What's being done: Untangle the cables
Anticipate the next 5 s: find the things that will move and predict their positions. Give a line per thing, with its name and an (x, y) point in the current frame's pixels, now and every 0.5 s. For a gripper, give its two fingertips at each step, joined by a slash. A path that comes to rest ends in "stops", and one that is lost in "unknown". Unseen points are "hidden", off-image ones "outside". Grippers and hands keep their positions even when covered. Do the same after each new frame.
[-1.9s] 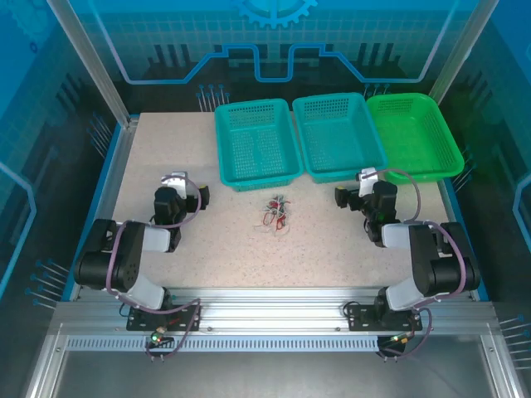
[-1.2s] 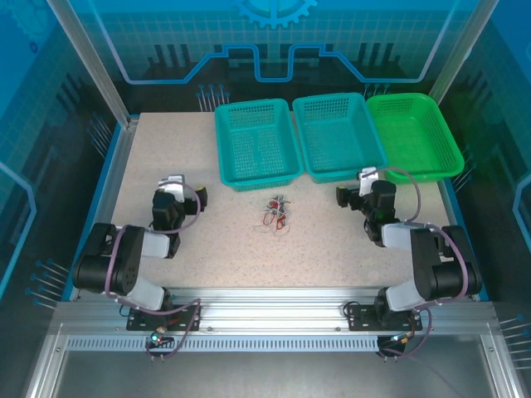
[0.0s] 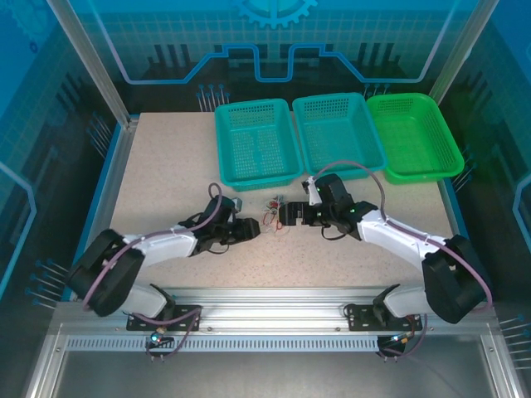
white cable: (275, 216) (273, 216) (271, 216) (255, 237) (235, 265) (249, 243) (270, 223) (287, 212) (282, 206) (275, 208) (276, 201)
white cable: (276, 211) (275, 213) (273, 214) (257, 232) (236, 254) (249, 239) (272, 222) (290, 210) (285, 199) (285, 201) (298, 197)
white cable: (276, 209) (276, 211) (276, 213) (259, 232) (237, 255) (251, 239) (274, 221) (292, 208) (287, 197) (287, 197) (300, 197)
green cable: (277, 208) (277, 210) (277, 213) (259, 231) (237, 254) (251, 239) (274, 222) (292, 207) (290, 192) (289, 193) (301, 196)
red cable: (275, 215) (275, 217) (275, 219) (256, 238) (232, 262) (245, 242) (269, 222) (288, 208) (285, 197) (285, 201) (296, 196)
robot's left gripper: (246, 233)/(258, 230) (262, 226)/(262, 226) (248, 222)/(249, 222) (195, 214)/(195, 214) (205, 218)/(206, 218) (191, 207)/(192, 207) (174, 199)/(175, 199) (201, 209)/(208, 207) (255, 209)/(268, 219) (281, 201)/(281, 201) (271, 197)/(271, 197)
robot's right gripper: (281, 214)/(304, 214) (270, 218)/(294, 217) (276, 218)/(277, 218) (323, 224)/(325, 225) (249, 223)/(266, 216) (235, 249)/(245, 242) (287, 219)/(288, 219) (296, 201)/(297, 201) (293, 191)/(294, 190) (292, 192)/(293, 192) (309, 189)/(310, 188)

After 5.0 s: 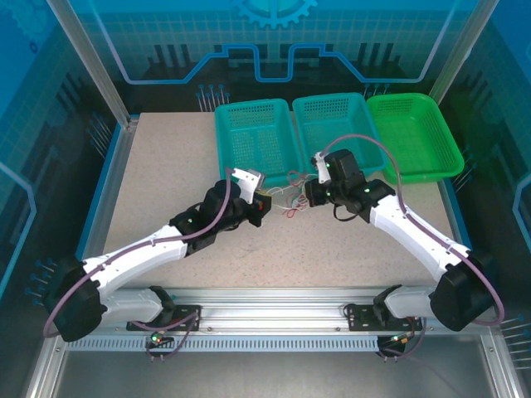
white cable: (276, 201) (265, 195) (248, 171) (230, 147) (246, 111) (247, 148) (248, 154) stops
white cable: (298, 197) (339, 203) (336, 204) (334, 206) (330, 204) (328, 205) (307, 201) (295, 205) (294, 206) (278, 212) (262, 217)
white cable: (300, 197) (340, 205) (338, 206) (335, 206) (331, 205) (329, 206) (309, 200) (298, 202) (304, 202) (288, 219) (274, 232)
green cable: (301, 196) (343, 201) (340, 203) (338, 205) (334, 203) (332, 203) (311, 195) (301, 195) (307, 196) (289, 218) (273, 235)
red cable: (296, 196) (337, 202) (335, 204) (334, 205) (329, 203) (326, 205) (304, 199) (295, 202) (301, 202) (284, 221) (270, 235)
robot's left gripper: (271, 197)/(271, 197) (243, 189)/(243, 189) (214, 190)/(214, 189) (223, 113)/(224, 113) (236, 66)/(236, 66) (238, 112)/(250, 110) (267, 173)/(278, 182) (268, 220)/(283, 235) (274, 217)/(274, 217) (249, 204)/(249, 204) (244, 211)/(244, 211)
robot's right gripper: (308, 189)/(309, 188) (353, 198)/(354, 198) (363, 199)/(364, 199) (347, 202)/(348, 203) (343, 200)/(344, 201) (340, 201)/(341, 202) (318, 191)/(318, 191) (306, 194)/(307, 194) (314, 193)/(315, 193) (332, 215)/(345, 221) (292, 224)/(308, 223)

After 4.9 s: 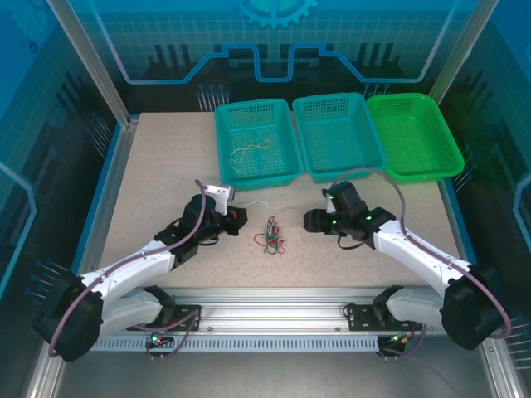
white cable: (264, 217) (256, 215) (247, 213) (241, 214) (238, 214) (237, 214) (255, 215) (273, 217) (270, 222) (268, 227) (262, 223)
white cable: (273, 235) (276, 223) (279, 212) (261, 214) (254, 214) (254, 214) (280, 214) (305, 216) (301, 224) (297, 231) (293, 227)
green cable: (272, 237) (275, 224) (278, 211) (259, 214) (252, 215) (252, 215) (279, 215) (305, 216) (301, 224) (297, 231) (294, 227)
red cable: (270, 238) (272, 225) (275, 212) (257, 217) (249, 219) (248, 219) (276, 220) (303, 222) (300, 230) (296, 238) (293, 232)
robot's left gripper: (246, 211)/(247, 211) (236, 211)/(236, 211) (201, 217)/(201, 217) (200, 218)/(201, 218) (204, 225)/(204, 225) (203, 223)/(203, 223) (198, 224)/(198, 224) (216, 222)/(216, 221) (223, 232)/(223, 232) (221, 232)/(222, 231) (213, 230)/(213, 229)
robot's right gripper: (308, 221)/(324, 222) (266, 234)/(281, 231) (278, 215)/(286, 215) (300, 226)/(309, 226) (271, 220)/(286, 217) (252, 218)/(264, 219) (291, 221)/(292, 221) (319, 217)/(319, 217) (311, 225)/(323, 225) (292, 226)/(302, 225) (297, 223)/(297, 223)

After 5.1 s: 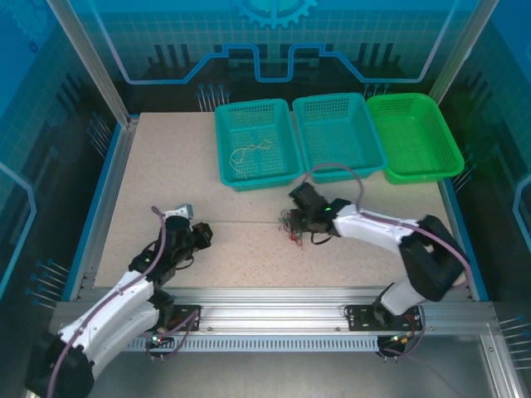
white cable: (261, 222) (269, 217) (273, 209) (277, 201) (305, 187) (321, 175) (299, 182) (295, 181) (288, 195) (281, 209) (279, 208)
white cable: (292, 226) (317, 215) (310, 205) (303, 195) (322, 180) (329, 172) (313, 173) (312, 177) (302, 197) (292, 217) (290, 221)
green cable: (294, 226) (325, 218) (319, 207) (313, 195) (332, 180) (339, 173) (324, 172) (324, 174) (315, 207) (306, 240) (304, 247)
red cable: (292, 231) (312, 219) (305, 209) (298, 199) (317, 183) (325, 171) (307, 176) (303, 178) (297, 202) (291, 226) (289, 231)
robot's left gripper: (207, 227)/(207, 227) (190, 231)/(190, 231) (197, 232)/(197, 232) (203, 222)/(216, 220) (215, 203)/(238, 211) (189, 200)/(210, 197) (269, 195)/(287, 217) (285, 182)/(285, 182) (255, 179)/(256, 179) (277, 205)/(277, 205) (276, 203)/(276, 204)
robot's right gripper: (301, 220)/(301, 220) (342, 210)/(342, 211) (343, 205)/(344, 205) (319, 185)/(320, 185) (326, 164)/(326, 164) (353, 158)/(353, 158) (336, 156)/(336, 156) (340, 158)/(340, 158) (346, 223)/(347, 223) (304, 212)/(318, 212) (278, 227)/(290, 224)

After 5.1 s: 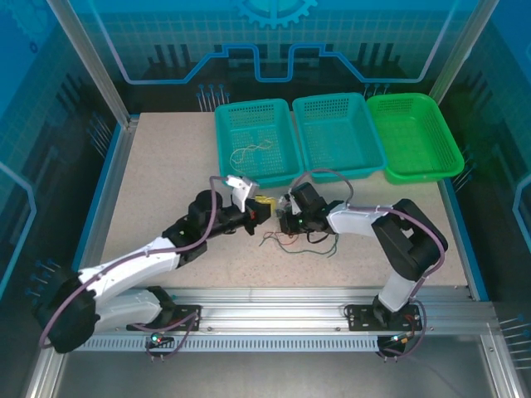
white cable: (279, 207) (231, 171) (236, 93) (246, 118) (255, 144) stops
white cable: (290, 221) (302, 224) (302, 224) (302, 224) (302, 224) (302, 224) (300, 224) (298, 223) (294, 220) (286, 214) (278, 208)
green cable: (304, 247) (300, 243) (300, 243) (300, 243) (300, 243) (300, 243) (301, 243) (302, 243) (304, 240) (312, 230) (320, 220)
red cable: (289, 231) (299, 231) (301, 231) (301, 231) (301, 231) (301, 231) (302, 231) (300, 231) (300, 230) (311, 229) (322, 227)
robot's left gripper: (274, 202)/(275, 203) (224, 161)/(225, 162) (222, 67)/(223, 68) (249, 87)/(250, 87) (240, 128)/(254, 129) (256, 145)/(272, 155) (263, 209)/(278, 218) (270, 214)/(284, 218) (285, 214)/(291, 214) (278, 207)/(278, 207) (250, 198)/(250, 198)
robot's right gripper: (283, 226)/(288, 225) (298, 224)/(300, 224) (289, 217)/(309, 217) (300, 210)/(321, 210) (302, 213)/(323, 213) (298, 219)/(319, 219) (301, 221)/(307, 222) (300, 223)/(301, 223) (295, 223)/(296, 223) (316, 222)/(319, 223) (330, 221)/(332, 222)

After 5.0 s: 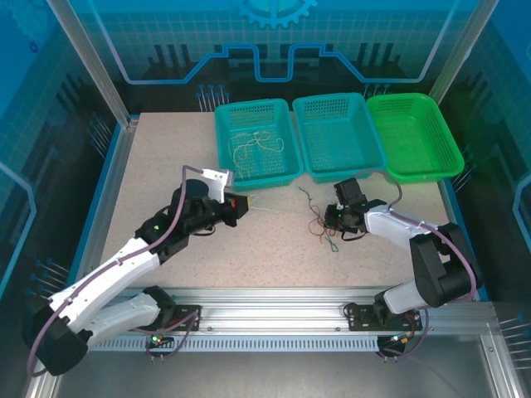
white cable: (278, 208) (313, 208) (315, 215) (312, 218) (310, 219) (311, 218) (312, 209) (314, 202) (308, 185) (286, 175) (286, 174)
green cable: (320, 220) (327, 218) (315, 234) (314, 240) (315, 240) (321, 239) (328, 235) (320, 233) (289, 233) (273, 224) (274, 223)
red cable: (322, 227) (329, 225) (319, 233) (317, 237) (318, 237) (323, 235) (324, 230) (319, 232) (317, 233) (316, 233) (320, 231)
robot's left gripper: (249, 198)/(249, 198) (197, 175)/(198, 175) (263, 206)/(270, 208) (283, 239)/(292, 237) (295, 245)/(304, 240) (308, 241)/(308, 241) (301, 214)/(302, 214) (303, 207)/(303, 207) (283, 188)/(283, 188) (269, 181)/(269, 181) (267, 180)/(267, 180)
robot's right gripper: (330, 221)/(332, 222) (346, 222)/(348, 223) (328, 218)/(328, 218) (325, 218)/(326, 218) (325, 220)/(326, 220) (326, 220)/(327, 220) (340, 220)/(351, 225) (322, 222)/(338, 224) (331, 227)/(338, 228) (299, 216)/(316, 214) (267, 248)/(280, 244)

